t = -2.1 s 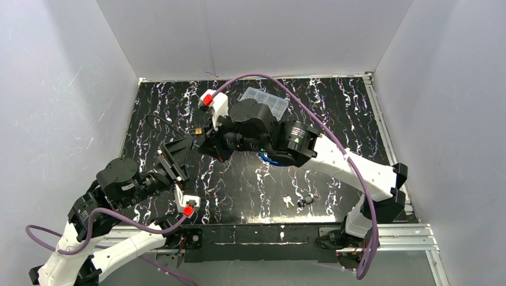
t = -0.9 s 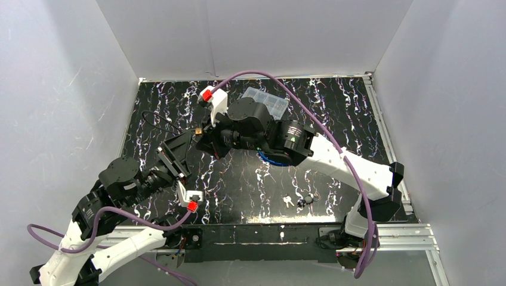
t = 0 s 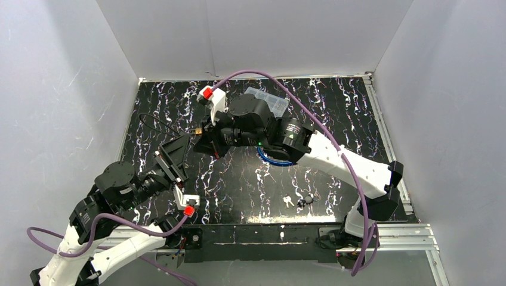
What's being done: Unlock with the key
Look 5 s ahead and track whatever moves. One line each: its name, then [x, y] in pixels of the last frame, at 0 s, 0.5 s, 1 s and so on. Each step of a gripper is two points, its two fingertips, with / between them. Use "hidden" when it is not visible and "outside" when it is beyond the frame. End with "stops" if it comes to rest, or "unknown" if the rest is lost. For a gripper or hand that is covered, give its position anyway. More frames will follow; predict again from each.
padlock with thin black cable loop: [177, 132] [178, 133] [179, 134] [185, 139] [189, 141] [191, 140] [194, 141] [192, 141] [192, 144] [197, 150] [200, 155]
small key: [191, 145] [193, 146] [193, 146] [201, 153] [207, 154] [210, 152] [215, 154] [237, 153] [249, 150] [247, 146] [246, 144]
left gripper: [189, 135]/[190, 142] [190, 136]/[191, 143] [192, 136]/[192, 143] [197, 142]/[197, 149] [200, 144]/[200, 151] [202, 143]/[202, 150] [205, 144]/[205, 151] [199, 143]/[200, 155] [197, 146]/[199, 160] [201, 153]/[203, 165] [204, 158]/[207, 169]
right gripper: [194, 146]/[194, 150] [195, 147]/[195, 151] [196, 147]/[196, 151] [204, 154]/[204, 158] [210, 156]/[210, 160] [213, 153]/[213, 157] [218, 156]/[218, 160] [239, 153]/[239, 157] [250, 149]/[251, 153] [248, 147]/[249, 151] [247, 144]/[248, 148]

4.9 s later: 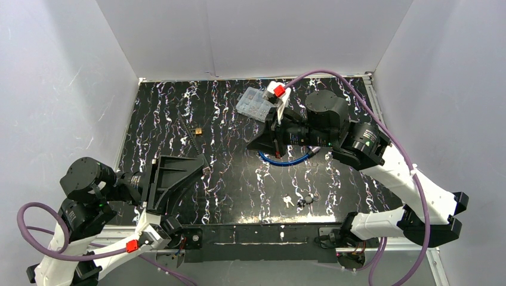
padlock with thin black cable loop: [200, 155] [201, 153] [209, 163] [206, 193] [216, 189] [218, 190] [219, 194] stops
small key: [246, 144] [247, 142] hidden hidden [249, 182] hidden hidden hidden hidden hidden hidden
left gripper: [204, 159]/[206, 169] [207, 156]/[208, 167] [218, 162]/[216, 172] [218, 193]/[214, 201] [227, 186]/[224, 192] [231, 186]/[227, 192] [231, 191]/[227, 196] stops
right gripper: [247, 145]/[247, 149] [248, 142]/[249, 146] [252, 143]/[252, 147] [263, 168]/[264, 173] [253, 178]/[254, 183] [249, 180]/[250, 186] [248, 182]/[249, 187] [246, 183]/[246, 189] [242, 184]/[241, 189] [238, 184]/[237, 190] [236, 184]/[235, 190]

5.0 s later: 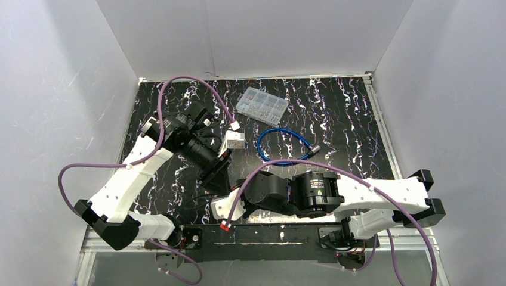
padlock with thin black cable loop: [217, 194] [216, 191] [216, 190] [216, 189] [219, 186] [217, 184] [217, 183] stops
left gripper: [230, 191]/[226, 196] [229, 187]/[225, 192] [229, 187]/[225, 192] [229, 185]/[225, 190] [231, 182]/[227, 187] [230, 181]/[227, 186] [231, 179]/[227, 184] [231, 177]/[227, 182] stops
right gripper: [236, 184]/[235, 190] [233, 185]/[233, 190] [232, 184]/[231, 189] [232, 183]/[231, 188] [233, 181]/[232, 186] [235, 175]/[234, 181] [236, 172]/[234, 178] stops

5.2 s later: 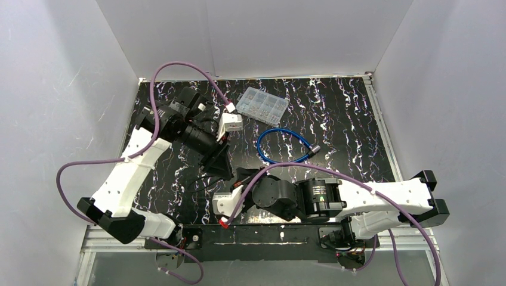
left gripper: [233, 176]/[229, 181] [231, 180]/[227, 187] [229, 183]/[224, 192] [232, 183]/[227, 191] [234, 183]/[229, 190] [233, 183]/[229, 190] [235, 182]/[230, 188] stops
right gripper: [237, 169]/[236, 175] [242, 169]/[242, 175] [246, 170]/[248, 175] [243, 174]/[244, 179] [240, 176]/[242, 181] [238, 176]/[240, 181] [239, 174]/[240, 179] [240, 172]/[241, 177] [240, 174]/[241, 179] [241, 175]/[241, 180] [238, 179]/[238, 184]

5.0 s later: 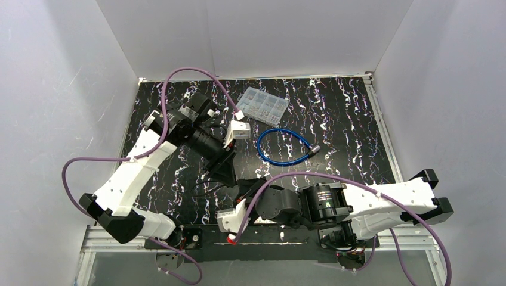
padlock with thin black cable loop: [225, 184] [226, 178] [228, 175] [230, 173] [231, 172] [231, 173] [231, 173] [231, 173] [230, 175] [230, 178] [232, 181]
small key: hidden hidden hidden [260, 164] [255, 169] [252, 170] [249, 171] [247, 172] [246, 174] [245, 176] [245, 180]
left gripper: [236, 182]/[232, 187] [238, 175]/[234, 181] [239, 172]/[235, 179] [241, 169]/[236, 178] [242, 169]/[236, 178] [241, 170]/[236, 178] [240, 170]/[236, 179] [240, 170]/[236, 179] [240, 172]/[235, 181] [240, 175]/[235, 184] [241, 178]/[235, 187]
right gripper: [238, 179]/[238, 184] [236, 176]/[237, 181] [246, 165]/[249, 171] [261, 161]/[266, 166] [257, 160]/[258, 170] [254, 160]/[254, 170] [251, 163]/[252, 171] [250, 165]/[250, 173] [248, 168]/[249, 174] [247, 171]/[249, 177] [246, 175]/[249, 181]

